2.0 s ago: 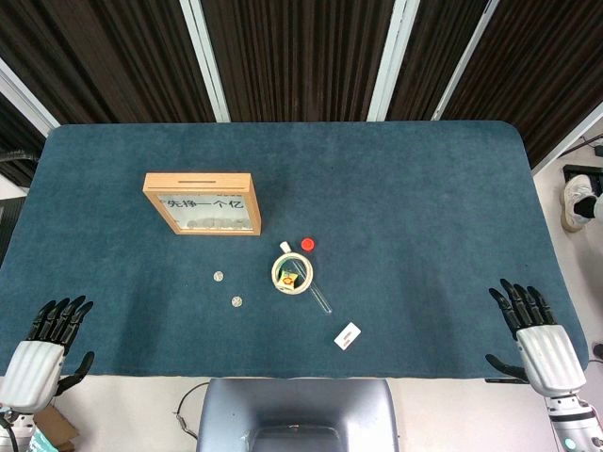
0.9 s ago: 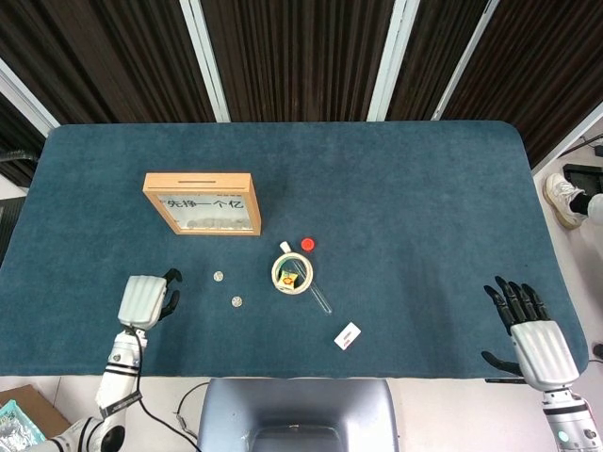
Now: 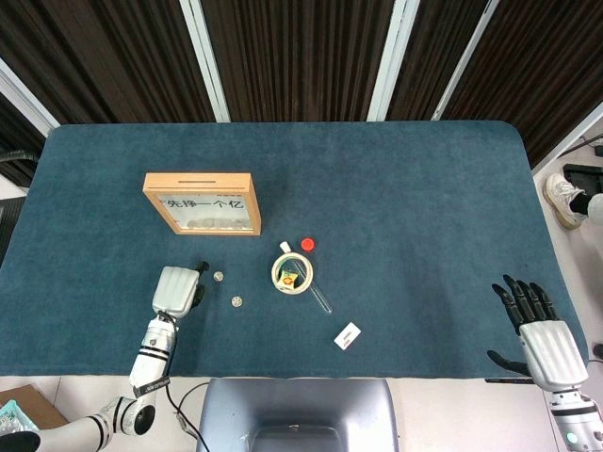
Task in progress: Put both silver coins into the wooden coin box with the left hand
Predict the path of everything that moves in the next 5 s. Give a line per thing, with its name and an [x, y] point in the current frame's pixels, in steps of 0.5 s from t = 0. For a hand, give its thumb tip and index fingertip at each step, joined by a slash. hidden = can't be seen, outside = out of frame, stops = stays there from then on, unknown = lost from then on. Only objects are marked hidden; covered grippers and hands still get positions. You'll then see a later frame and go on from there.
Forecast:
silver coin: [219, 276] [219, 276] [219, 276] [219, 276] [218, 276] [216, 275] [216, 275] [214, 269] [204, 242] [192, 198] [186, 171]
left robot hand: [203, 286]/[207, 268] [213, 288]/[219, 271] [216, 284]/[220, 272] [215, 283]/[220, 273] [215, 281]/[219, 274] [214, 280]/[217, 273] [214, 279]/[217, 273] [213, 273]/[214, 267] [201, 244]/[202, 240] [189, 200]/[190, 195] [183, 173]/[184, 169]
right robot hand: [488, 352]/[493, 284] [499, 354]/[509, 284] [501, 353]/[511, 283] [499, 354]/[509, 284] [500, 354]/[510, 284] [500, 354]/[509, 285] [499, 354]/[507, 285] [499, 354]/[507, 285] [497, 351]/[505, 282] [495, 343]/[505, 274] [495, 337]/[506, 268]

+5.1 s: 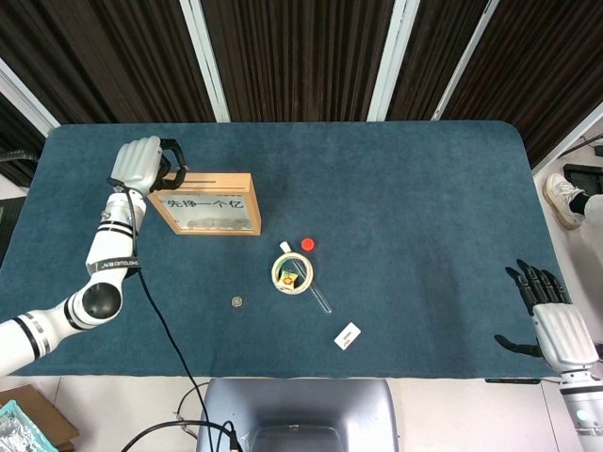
left robot hand: [183, 170]/[184, 166] [184, 173]/[185, 169] [189, 179]/[190, 174] [189, 180]/[190, 176] [192, 182]/[196, 170] [198, 222]/[203, 207] [208, 299]/[214, 286] [228, 315]/[234, 303] [227, 308]/[234, 297] stops
right robot hand: [496, 336]/[506, 267] [497, 336]/[508, 267] [498, 336]/[510, 268] [498, 336]/[510, 268] [497, 337]/[508, 269] [492, 340]/[501, 271] [486, 344]/[492, 275] [488, 345]/[495, 276] stops

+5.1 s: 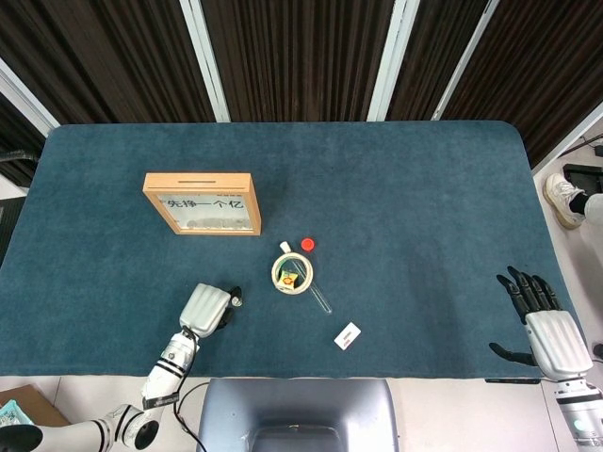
silver coin: [236, 301] [236, 301] [236, 301] [236, 301] [236, 301] [237, 301] [237, 300] [236, 299] [228, 288] [208, 250] [190, 199]
left robot hand: [231, 308]/[239, 298] [231, 307]/[239, 297] [231, 307]/[239, 297] [232, 307]/[239, 298] [232, 306]/[239, 298] [233, 305]/[239, 297] [234, 304]/[239, 297] [234, 303]/[238, 296] [225, 292]/[228, 285] [205, 253]/[207, 248] [188, 203]/[189, 197]

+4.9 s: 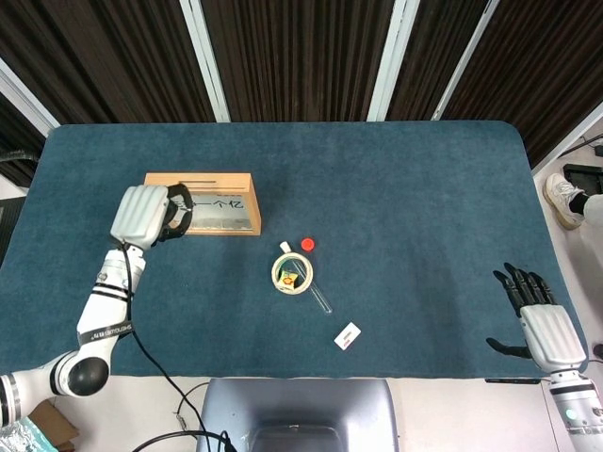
silver coin: [192, 207] [181, 167] [177, 170] [183, 175] [190, 177] [192, 178] [194, 179] [193, 179] hidden hidden hidden
left robot hand: [190, 211]/[191, 205] [180, 169]/[180, 165] [175, 172]/[176, 168] [182, 177]/[183, 172] [189, 179]/[190, 174] [191, 180]/[192, 175] [193, 180]/[194, 176] [190, 179]/[195, 174] [185, 184]/[190, 173] [159, 211]/[162, 166] [78, 313]/[71, 263]
right robot hand: [487, 340]/[494, 271] [494, 335]/[504, 266] [493, 334]/[503, 266] [494, 334]/[505, 266] [494, 334]/[504, 266] [495, 334]/[505, 266] [495, 334]/[506, 266] [496, 334]/[506, 266] [495, 335]/[506, 266] [494, 336]/[504, 268] [485, 340]/[492, 273]

